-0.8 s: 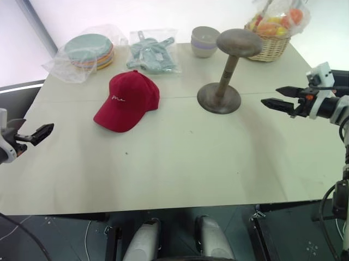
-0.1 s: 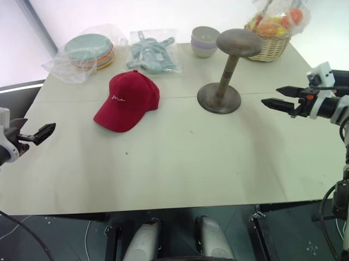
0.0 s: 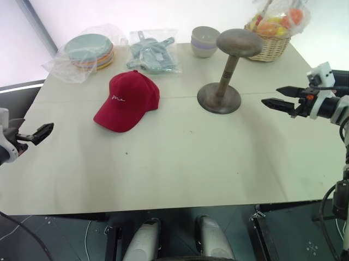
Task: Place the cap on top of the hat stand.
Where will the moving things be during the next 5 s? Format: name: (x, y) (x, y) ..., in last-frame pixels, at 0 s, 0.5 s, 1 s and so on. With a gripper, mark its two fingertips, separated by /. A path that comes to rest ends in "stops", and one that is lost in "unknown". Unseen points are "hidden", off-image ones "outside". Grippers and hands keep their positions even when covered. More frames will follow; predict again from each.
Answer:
red baseball cap: (128, 101) (128, 101) (128, 101) (128, 101) (128, 101) (128, 101) (136, 93) (137, 75) hidden (241, 2) (244, 26)
left gripper: (53, 123)/(25, 119) (47, 123)/(16, 121) (47, 118)/(14, 116) (58, 121)/(32, 114) (81, 126)/(68, 114) (104, 132)/(104, 114) (121, 118)/(122, 110) (125, 97)/(126, 92) outside (240, 11)/(240, 6) (239, 47)/(240, 43)
right gripper: (261, 101)/(276, 90) (263, 98)/(278, 87) (244, 107)/(253, 93) (228, 113)/(232, 98) (229, 111)/(235, 96) (230, 110)/(238, 94) (231, 108)/(240, 92) (237, 103)/(248, 88) (268, 88)/(283, 74) (302, 76)/(320, 63) (307, 78)/(327, 65)

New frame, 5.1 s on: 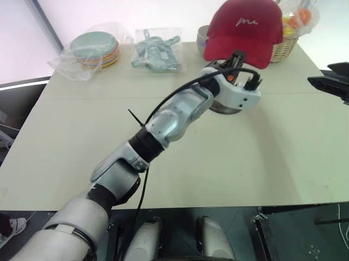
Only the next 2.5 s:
red baseball cap: (244, 32) (243, 45) (241, 58) (239, 64) (237, 67) (236, 69)
left gripper: (239, 56)/(240, 52) (244, 71)/(246, 63) (249, 86)/(253, 75) (252, 113)/(252, 93) (208, 57)/(193, 40) (159, 28)/(134, 14)

